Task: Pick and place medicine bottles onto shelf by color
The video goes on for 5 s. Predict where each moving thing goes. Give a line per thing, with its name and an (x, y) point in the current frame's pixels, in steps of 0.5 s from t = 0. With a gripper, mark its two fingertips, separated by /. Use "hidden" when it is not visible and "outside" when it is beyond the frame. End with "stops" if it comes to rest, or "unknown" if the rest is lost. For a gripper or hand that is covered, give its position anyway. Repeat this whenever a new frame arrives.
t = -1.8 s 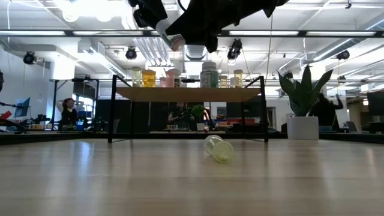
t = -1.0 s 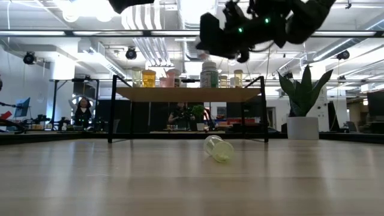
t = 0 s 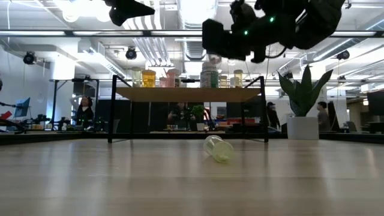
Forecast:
pale pink translucent pill bottle: (214, 53) (200, 71) hidden (199, 80) stops
robot's left gripper: (152, 11)/outside (152, 14)/(152, 1) (152, 14)/(152, 0) (152, 14)/(152, 0) (152, 14)/(152, 1) (152, 15)/outside (148, 13)/outside (143, 20)/outside (142, 35)/(134, 15) (128, 13)/outside (132, 23)/(122, 5)
robot's right gripper: (210, 51)/(217, 53) (198, 66)/(206, 68) (197, 75)/(205, 77) (195, 77)/(207, 79) (190, 60)/(208, 63) (191, 4)/(210, 10) outside outside/(254, 19) (240, 86)/(249, 101) (232, 77)/(240, 97) (216, 85)/(236, 104)

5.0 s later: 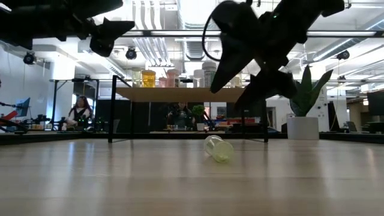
pale yellow translucent pill bottle: (218, 149) (218, 149) (246, 149) (257, 149) (256, 149) (257, 149) (257, 149) (257, 149) (257, 149) (256, 149) (248, 149)
robot's left gripper: (132, 23)/(122, 5) (131, 18)/(120, 0) (131, 19)/(121, 1) (132, 20)/(121, 3) (132, 22)/(122, 5) (133, 25)/(123, 7) (142, 33)/(132, 13) (156, 27)/(148, 6) (158, 19)/outside (158, 17)/outside (158, 14)/outside
robot's right gripper: (216, 85)/(236, 104) (206, 116)/(227, 127) (211, 134)/(234, 142) (222, 96)/(242, 109) (273, 92)/(281, 104) (287, 96)/(273, 102) (320, 128)/(295, 126) (315, 119)/(285, 124) (292, 144)/(261, 145) (283, 158)/(256, 158) (277, 167)/(259, 168)

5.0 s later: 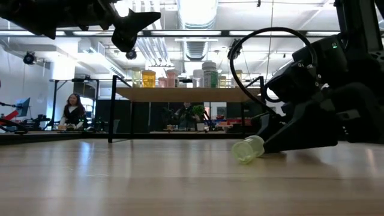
pale yellow translucent pill bottle: (248, 149) (249, 149) (251, 149) (249, 147) (244, 135) (240, 123) (234, 110) (224, 91) (214, 73) (215, 71) (214, 65)
robot's left gripper: (158, 14)/outside (158, 14)/outside (158, 15)/outside (158, 15)/outside (158, 15)/outside (158, 15)/outside (158, 14)/outside outside outside outside outside
robot's right gripper: (277, 167)/(259, 168) (279, 163)/(252, 165) (281, 169)/(252, 171) (281, 174)/(257, 175) (274, 168)/(258, 170) (269, 130)/(256, 136) (250, 97)/(241, 102) (231, 77)/(226, 83) (225, 64)/(221, 68) (225, 62)/(222, 65) (223, 58)/(221, 61)

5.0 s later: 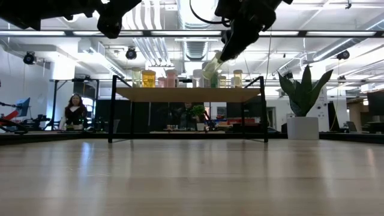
pale yellow translucent pill bottle: (214, 65) (217, 60) (221, 55) (221, 63) (222, 70) (222, 74) (222, 76) stops
robot's left gripper: outside outside outside outside outside outside outside outside outside (92, 0)/outside (90, 28)/(88, 24)
robot's right gripper: (223, 58)/(221, 61) (224, 44)/(223, 46) (228, 50)/(227, 51) (227, 63)/(226, 64) (228, 67)/(227, 67) (228, 68)/(227, 68) (226, 71)/(225, 71) (226, 52)/(225, 53) (239, 1)/(237, 8) outside/(268, 1) (285, 17)/(284, 20)

